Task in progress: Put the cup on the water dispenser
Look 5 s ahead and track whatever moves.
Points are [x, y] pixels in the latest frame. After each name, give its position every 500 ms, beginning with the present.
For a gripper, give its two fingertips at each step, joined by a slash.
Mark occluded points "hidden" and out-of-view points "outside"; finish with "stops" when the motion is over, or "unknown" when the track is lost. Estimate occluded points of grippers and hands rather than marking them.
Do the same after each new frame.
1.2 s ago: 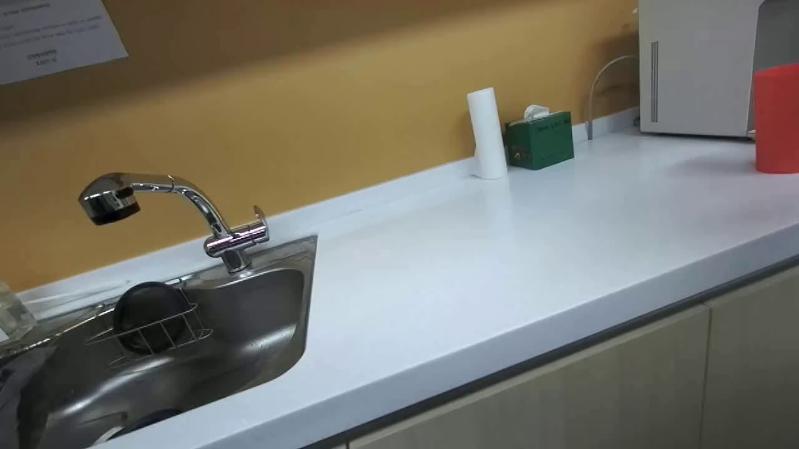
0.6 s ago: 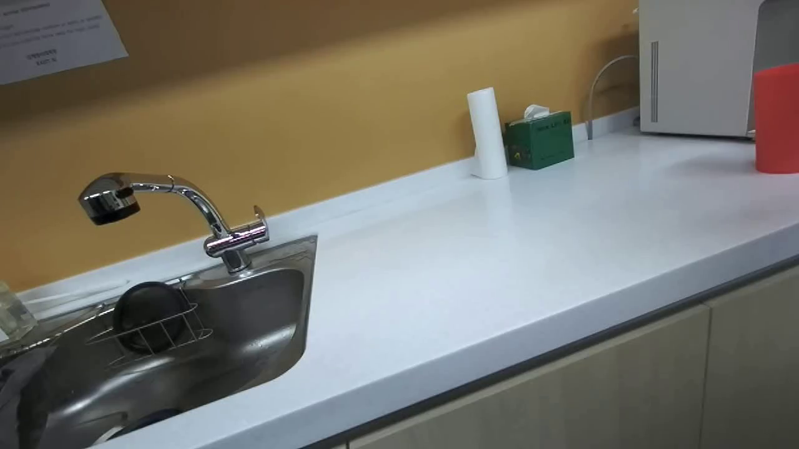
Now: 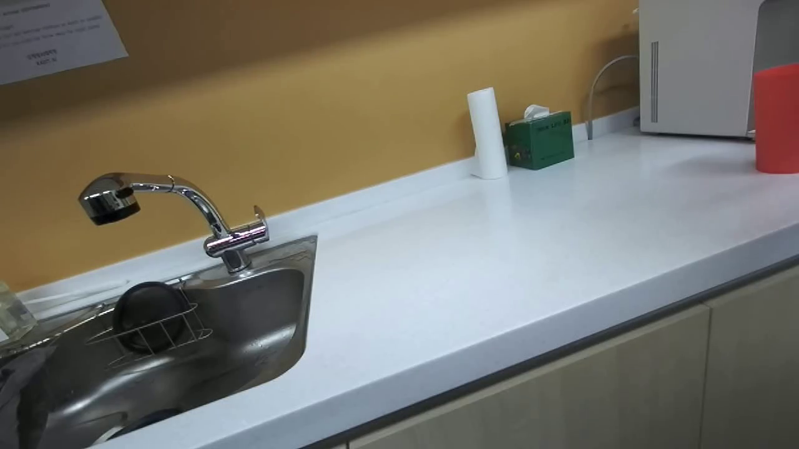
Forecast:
red plastic cup: [780, 118] [780, 118] [780, 118] [780, 118] [780, 118] [780, 118] [780, 118] [781, 118] [782, 115] [785, 103] [787, 91]
black robot gripper: outside outside outside outside [788, 72]/[788, 100] [773, 61]/[773, 89] [780, 55]/[779, 83] [777, 64]/[778, 89] [767, 73]/[771, 95] [771, 66]/[775, 87] [774, 58]/[779, 78]

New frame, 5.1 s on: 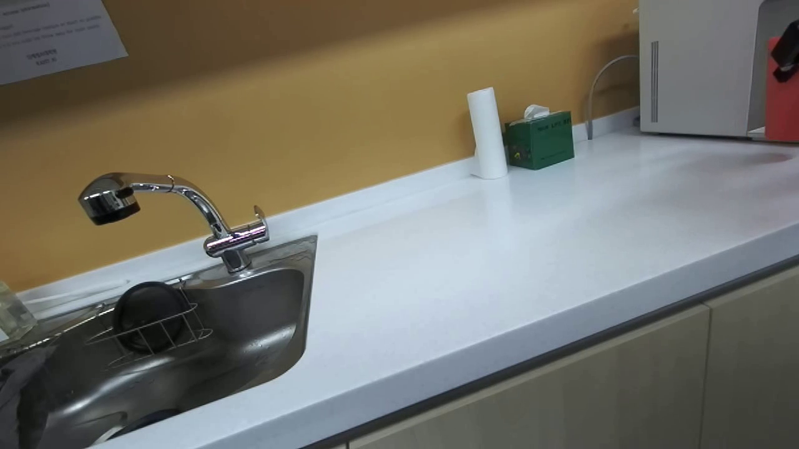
red plastic cup: [788, 90] hidden hidden [797, 72] [797, 72] hidden hidden hidden hidden [798, 98] [798, 87]

